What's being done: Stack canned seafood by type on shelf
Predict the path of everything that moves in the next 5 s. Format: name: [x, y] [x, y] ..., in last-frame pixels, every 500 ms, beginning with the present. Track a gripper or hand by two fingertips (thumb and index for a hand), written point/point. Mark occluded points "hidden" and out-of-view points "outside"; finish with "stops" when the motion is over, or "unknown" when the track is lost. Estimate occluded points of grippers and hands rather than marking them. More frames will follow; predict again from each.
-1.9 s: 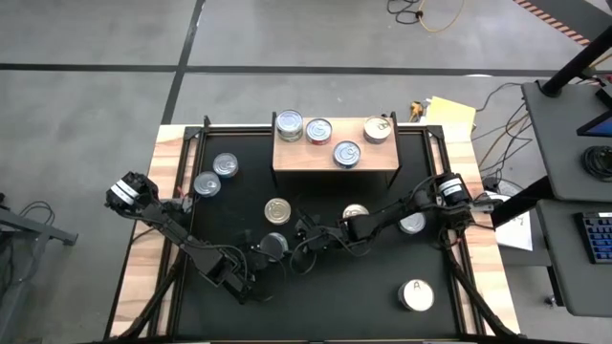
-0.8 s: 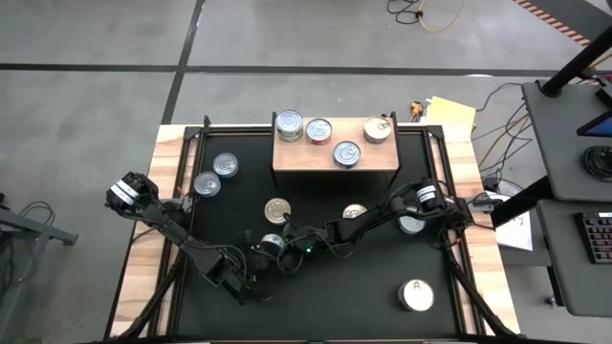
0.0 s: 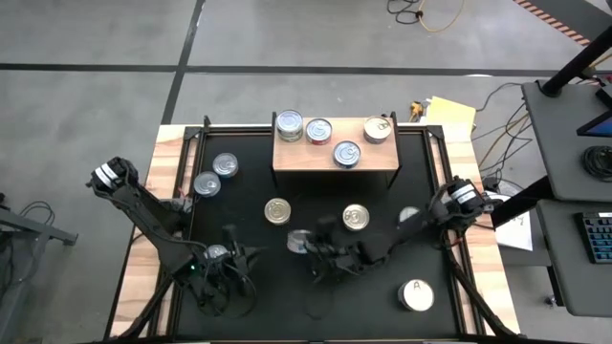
silver can with green and white label: [299, 242] [312, 253] [322, 245] [318, 243] [313, 243] [309, 246] [308, 242] [300, 230] [285, 240] stops
left gripper: [263, 248]/[258, 261] [265, 279]/[264, 289] [278, 250]/[281, 262] [288, 237]/[291, 257] [298, 227]/[300, 253] [304, 231]/[301, 255] [302, 235]/[300, 249] [295, 226]/[294, 236] [281, 233]/[279, 242] [283, 236]/[283, 242] [284, 238]/[285, 242]
right gripper: [305, 236]/[305, 248] [318, 246]/[317, 263] [328, 240]/[323, 253] [325, 238]/[321, 252] [322, 238]/[318, 251] [318, 241]/[316, 254] [319, 237]/[316, 253] [326, 225]/[324, 247] [340, 233]/[339, 255] [311, 244]/[314, 258] [288, 247]/[294, 256]

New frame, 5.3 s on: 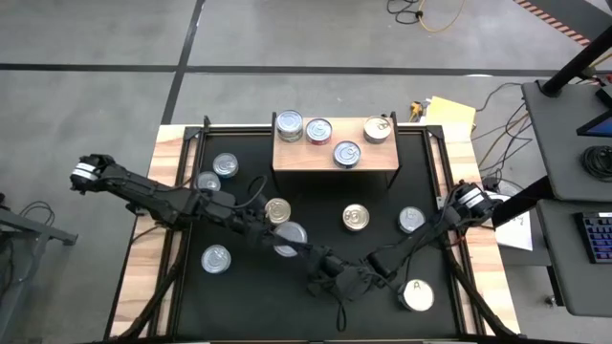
silver can with green and white label: [290, 239] [291, 207] [293, 174] [296, 142] [298, 125] [295, 125] [291, 124] stops
left gripper: [285, 238]/[285, 242] [276, 225]/[274, 231] [267, 211]/[264, 221] [254, 199]/[250, 211] [247, 194]/[242, 206] [249, 193]/[242, 209] stops
right gripper: [279, 241]/[286, 249] [287, 207]/[291, 217] [294, 173]/[296, 185] [301, 140]/[301, 154] [302, 122]/[301, 136] [295, 121]/[294, 134] [289, 120]/[288, 133] [288, 118]/[286, 132] [288, 118]/[285, 132] [289, 117]/[285, 133] [294, 109]/[286, 132]

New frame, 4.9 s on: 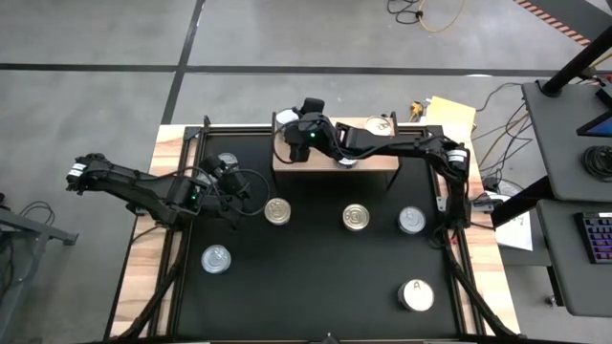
left gripper: [249, 194]/[241, 211] [249, 194]/[241, 211] [250, 194]/[242, 211] [256, 190]/[250, 208] [265, 166]/[262, 185] [268, 132]/[265, 147] [277, 135]/[270, 148] [277, 150]/[268, 164] [271, 182]/[265, 194] [258, 211]/[253, 223] [246, 238]/[237, 250]
right gripper: [294, 110]/[286, 133] [295, 104]/[286, 131] [302, 94]/[290, 126] [326, 81]/[310, 117] [338, 77]/[320, 118] [340, 94]/[327, 133] [338, 127]/[333, 160] [349, 170]/[345, 196] [361, 197]/[358, 223] [366, 207]/[364, 236] [362, 207]/[363, 239]
hand on the right: outside outside [88, 219]/[90, 233] [64, 126]/[76, 136] [3, 53]/[10, 55] outside outside outside outside outside outside

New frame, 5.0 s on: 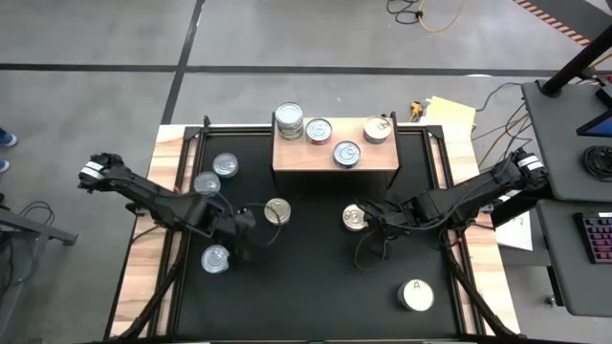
silver can with green label: [216, 259] hidden hidden hidden hidden hidden hidden hidden [244, 269] stops
small gray lump: hidden hidden hidden hidden hidden [290, 27] [329, 17] [339, 13] hidden hidden hidden
left gripper: [246, 238]/[237, 250] [232, 255]/[216, 270] [228, 250]/[209, 270] [230, 251]/[214, 272] [240, 254]/[225, 277] [239, 255]/[224, 278] [246, 257]/[233, 280] [247, 257]/[240, 282] [242, 255]/[244, 284] stops
right gripper: [362, 207]/[363, 239] [363, 212]/[364, 241] [363, 212]/[364, 241] [363, 212]/[364, 241] [363, 212]/[364, 241] [360, 212]/[363, 241] [358, 213]/[362, 240] [347, 217]/[348, 243] [334, 225]/[328, 251] [332, 232]/[327, 259] [328, 239]/[324, 265]

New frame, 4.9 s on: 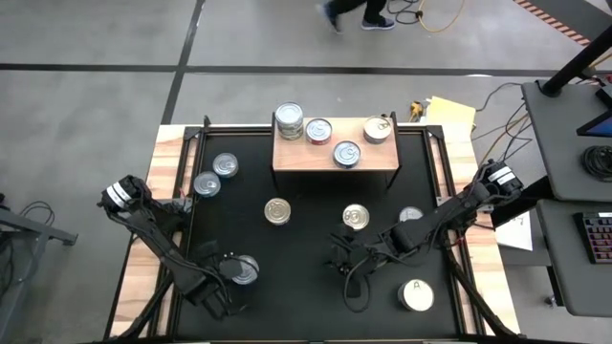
silver can with green label: [244, 269] [254, 266] [264, 262] [271, 260] [271, 260] [271, 260] [271, 259] [271, 257] [272, 256] [274, 255] [276, 254]
left gripper: [241, 256]/[246, 283] [248, 255]/[255, 279] [256, 255]/[263, 275] [260, 259]/[265, 277] [259, 269]/[264, 278] [262, 259]/[261, 265] [264, 257]/[261, 264] [265, 259]/[261, 266] [266, 261]/[262, 269] [272, 263]/[265, 269] [274, 262]/[267, 268]
right gripper: [330, 238]/[326, 265] [318, 241]/[314, 265] [306, 244]/[302, 266] [293, 246]/[289, 267] stops

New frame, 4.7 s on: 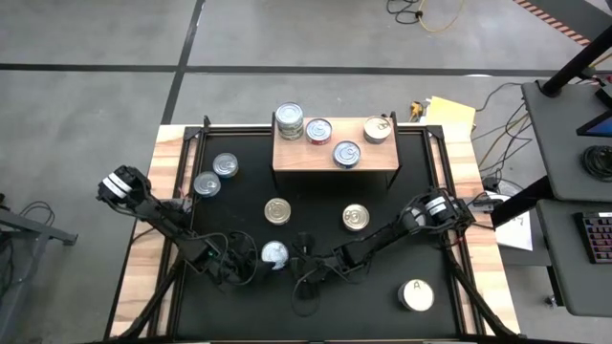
left gripper: [274, 264]/[266, 269] [273, 261]/[267, 268] [273, 258]/[269, 268] [272, 257]/[269, 267] [270, 254]/[271, 266] [265, 248]/[271, 266] [264, 247]/[272, 266] [266, 246]/[272, 261] [268, 243]/[273, 252] [273, 244]/[277, 250] [275, 245]/[279, 249]
right gripper: [288, 248]/[285, 269] [290, 247]/[288, 267] [293, 245]/[291, 265] [293, 241]/[293, 262] [284, 240]/[290, 261] [282, 241]/[289, 261] [282, 241]/[289, 261] [293, 238]/[296, 259] [311, 235]/[311, 258] [310, 246]/[309, 265] [309, 253]/[308, 269]

